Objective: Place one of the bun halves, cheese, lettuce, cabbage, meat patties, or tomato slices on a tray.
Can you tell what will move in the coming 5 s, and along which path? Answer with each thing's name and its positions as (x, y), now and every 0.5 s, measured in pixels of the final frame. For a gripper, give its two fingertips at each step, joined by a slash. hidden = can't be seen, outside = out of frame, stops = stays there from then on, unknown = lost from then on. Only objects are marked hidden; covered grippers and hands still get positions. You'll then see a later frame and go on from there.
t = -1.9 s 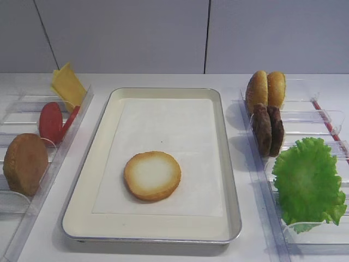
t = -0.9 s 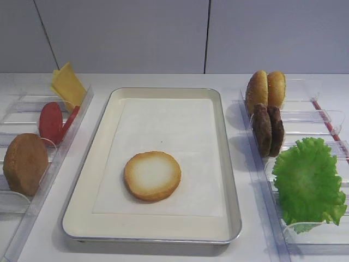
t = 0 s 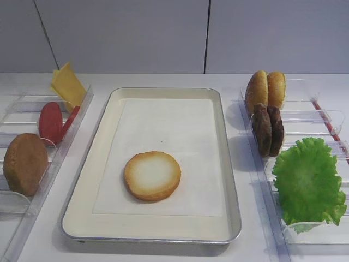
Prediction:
green lettuce leaf: (307, 180) (307, 180) (307, 180) (307, 180) (307, 180) (307, 180) (307, 180) (307, 180) (307, 180) (309, 173) (301, 148)
robot's right gripper: outside outside (313, 143)/(347, 145) (316, 141)/(346, 142) (315, 146)/(342, 148) (317, 146)/(339, 147) (315, 150)/(337, 152) (320, 151)/(336, 152) (327, 151)/(333, 151) (328, 137)/(332, 137) (315, 114)/(318, 115)

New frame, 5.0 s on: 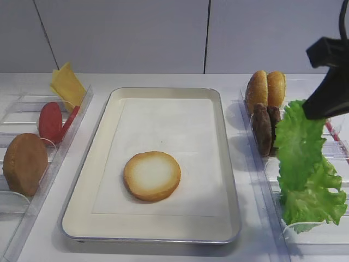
green lettuce leaf: (299, 145) (217, 147) (146, 151) (127, 162) (136, 166) (147, 166) (153, 165) (153, 169) (154, 170) stops
robot's right gripper: (312, 110)/(315, 110) (229, 110)/(232, 110) (148, 121)/(151, 121) (123, 134)/(126, 135) (146, 139)/(149, 139) (160, 137)/(163, 137) (167, 137)/(170, 136) (168, 144)/(171, 143) (164, 146)/(180, 142) (168, 132)/(192, 125) (177, 114)/(203, 107)

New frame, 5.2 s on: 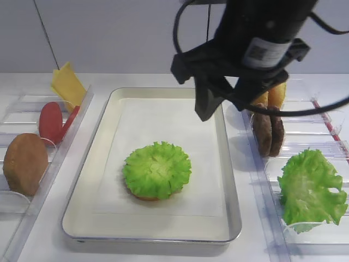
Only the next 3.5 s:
robot's right gripper: (200, 113)/(228, 105) (333, 156)/outside outside stops

